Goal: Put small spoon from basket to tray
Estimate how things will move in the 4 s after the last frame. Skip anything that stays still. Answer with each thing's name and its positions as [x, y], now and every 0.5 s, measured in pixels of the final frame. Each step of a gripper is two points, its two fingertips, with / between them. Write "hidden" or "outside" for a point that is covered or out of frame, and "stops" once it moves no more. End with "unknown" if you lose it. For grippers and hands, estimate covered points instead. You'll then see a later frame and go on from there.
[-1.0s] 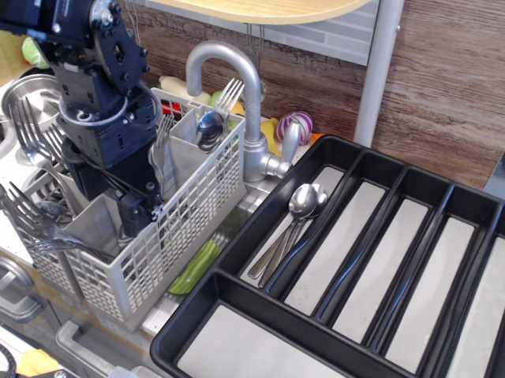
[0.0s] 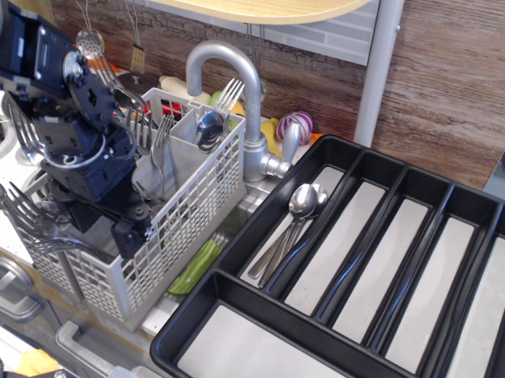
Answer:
small metal spoon: [123, 250] [123, 250] [123, 250] [105, 240] [103, 196] [160, 182] [220, 168] [250, 193] [264, 223]
large metal fork: [69, 240] [69, 240] [69, 240] [76, 244] [93, 261] stops
black robot gripper: [84, 230]/[125, 258] [101, 239]/[131, 260] [118, 245]/[125, 250] [106, 223]/[115, 226] [121, 170]/[130, 172] [187, 142]/[196, 143] [253, 135]/[263, 135] [273, 156]/[282, 156] [276, 195]/[286, 194]

